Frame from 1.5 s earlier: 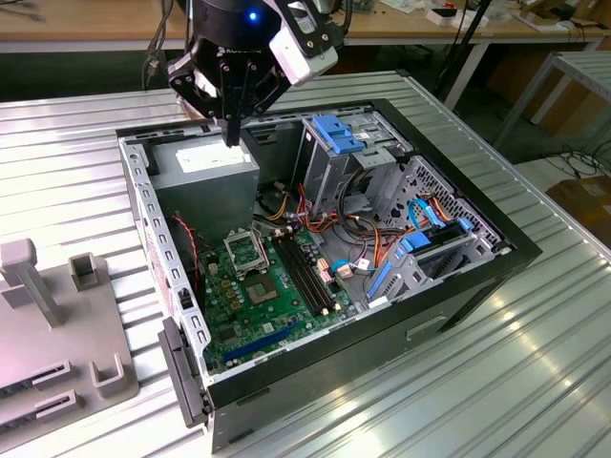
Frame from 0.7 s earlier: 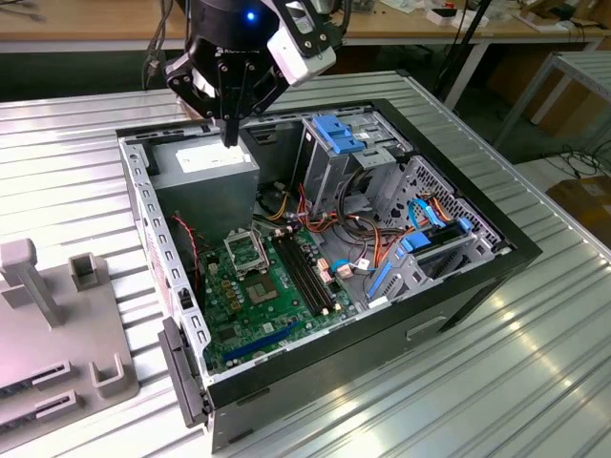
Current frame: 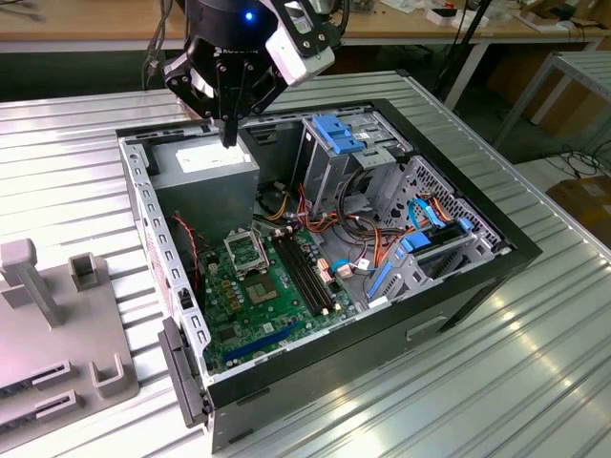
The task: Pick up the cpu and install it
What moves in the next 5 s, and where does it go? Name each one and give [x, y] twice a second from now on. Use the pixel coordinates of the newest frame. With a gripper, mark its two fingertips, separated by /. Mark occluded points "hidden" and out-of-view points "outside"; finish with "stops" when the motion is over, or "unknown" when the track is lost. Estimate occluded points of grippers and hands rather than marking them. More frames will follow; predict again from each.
gripper: [228, 142]/[228, 142] [227, 142]/[226, 142] [225, 142]/[225, 142] [224, 143]/[223, 143] [222, 143]/[222, 143] [221, 143]/[221, 143] [220, 143]/[220, 143] [218, 143]/[218, 143] stops

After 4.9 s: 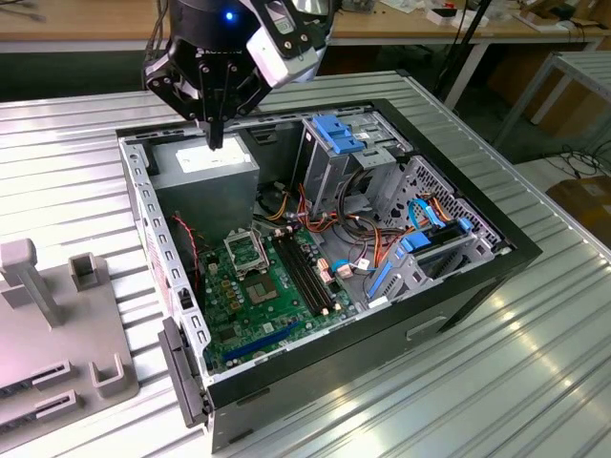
gripper: [215, 144]/[214, 144] [214, 144]/[213, 144] [212, 144]/[212, 144] [211, 144]/[211, 145] [209, 145]/[209, 145] [208, 145]/[208, 145] [207, 145]/[206, 145] stops

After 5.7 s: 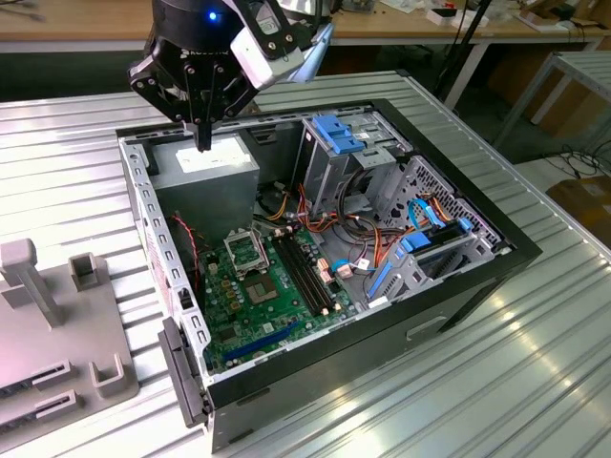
gripper: [203, 146]/[203, 146] [204, 146]/[204, 146] [204, 146]/[203, 146] [203, 146]/[202, 146] [204, 146]/[204, 146] [206, 145]/[205, 145] [207, 145]/[206, 145] [208, 145]/[208, 145] [210, 145]/[210, 145] [210, 133]/[210, 133] [212, 130]/[211, 130]

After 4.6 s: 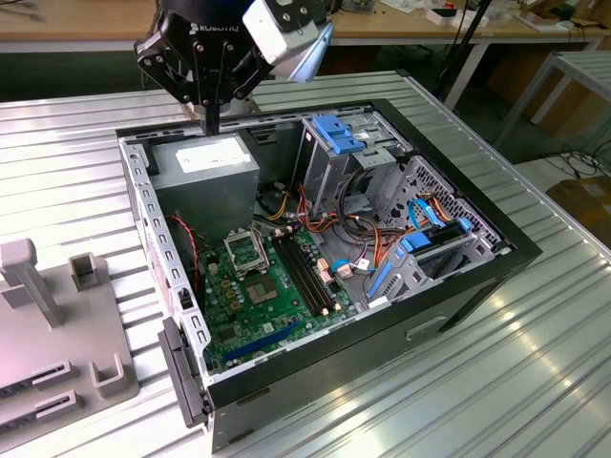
gripper: [211, 130]/[210, 130] [214, 131]/[214, 131] [236, 137]/[236, 137] [244, 139]/[243, 139] [244, 139]/[243, 139] [244, 139]/[243, 139] [242, 140]/[241, 140] [233, 141]/[233, 141] [226, 142]/[226, 142] stops

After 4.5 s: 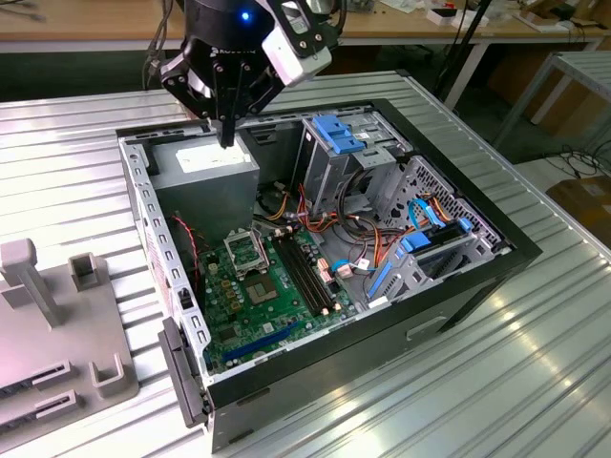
gripper: [226, 142]/[225, 142] [222, 143]/[221, 143] [216, 144]/[216, 144] [210, 145]/[210, 145] [205, 145]/[204, 146] [198, 146]/[198, 147] [193, 147]/[192, 147] [187, 148]/[187, 148] [182, 149]/[181, 149] [179, 150]/[178, 150] [176, 150]/[176, 150]

